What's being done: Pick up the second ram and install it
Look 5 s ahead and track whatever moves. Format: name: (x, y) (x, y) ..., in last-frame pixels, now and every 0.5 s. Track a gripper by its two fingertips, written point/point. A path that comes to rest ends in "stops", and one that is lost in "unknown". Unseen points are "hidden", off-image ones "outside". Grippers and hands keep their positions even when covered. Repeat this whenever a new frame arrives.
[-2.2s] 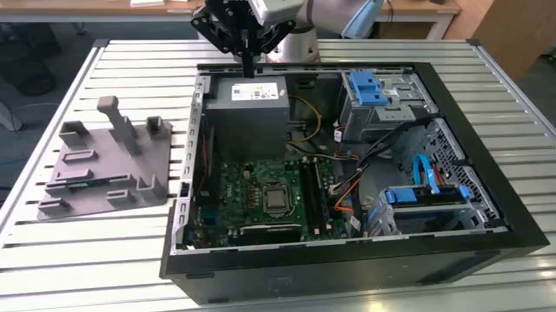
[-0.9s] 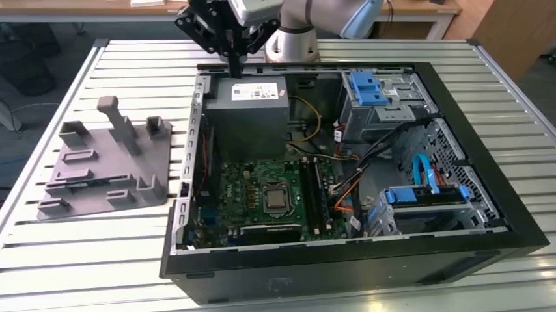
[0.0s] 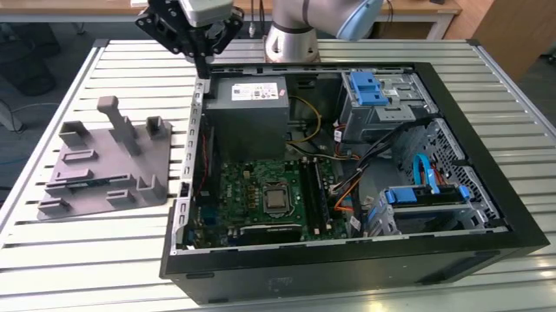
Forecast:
gripper: (209, 78)/(209, 78) (194, 78)/(193, 78) (180, 78)/(180, 78) (167, 78)/(167, 78) (155, 79)/(155, 79) (143, 79)/(142, 79) (131, 79)/(131, 79) (118, 80)/(118, 80) (104, 80)/(104, 80) (92, 81)/(92, 81) (83, 81)/(83, 81)

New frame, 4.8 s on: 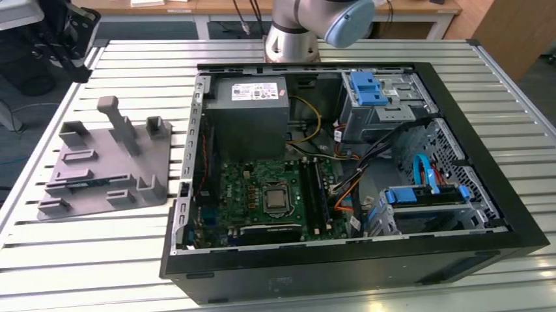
gripper: (87, 81)/(86, 81) (79, 82)/(79, 82) (72, 82)/(72, 82) (67, 83)/(67, 83) (66, 83)/(66, 83) (65, 86)/(65, 86) (62, 96)/(62, 96) (64, 104)/(64, 104) (66, 108)/(66, 108) (67, 110)/(67, 110) (68, 113)/(68, 113)

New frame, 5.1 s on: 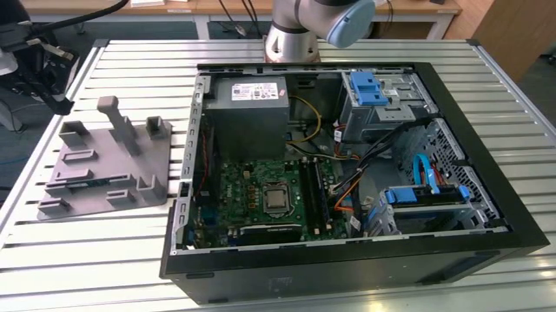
gripper: (68, 113)/(68, 113) (69, 115)/(69, 115) (70, 117)/(70, 117) (71, 120)/(71, 120) (72, 122)/(72, 122) (73, 124)/(73, 124) (74, 126)/(74, 126) (75, 128)/(75, 128) (76, 129)/(76, 129) stops

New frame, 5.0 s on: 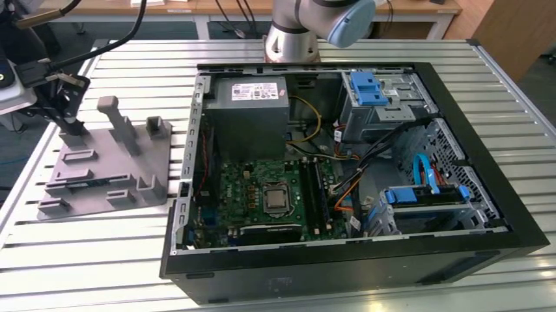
gripper: (78, 133)/(78, 133) (79, 135)/(79, 135) (80, 137)/(80, 137) (82, 139)/(82, 139) (83, 143)/(83, 143) (85, 148)/(85, 148) (84, 151)/(84, 151) (81, 152)/(81, 152) (79, 154)/(79, 154) (78, 157)/(78, 157) (78, 160)/(78, 160)

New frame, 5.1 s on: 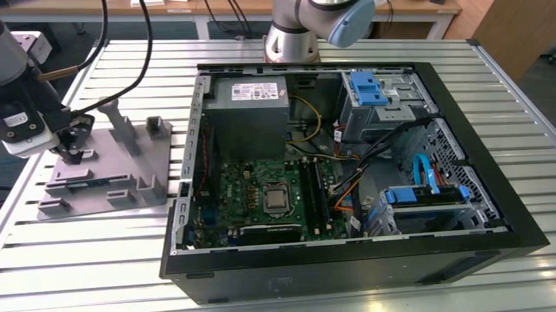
gripper: (78, 161)/(78, 161) (81, 164)/(81, 164) (83, 167)/(83, 167) (84, 170)/(84, 170) (87, 173)/(86, 173) stops

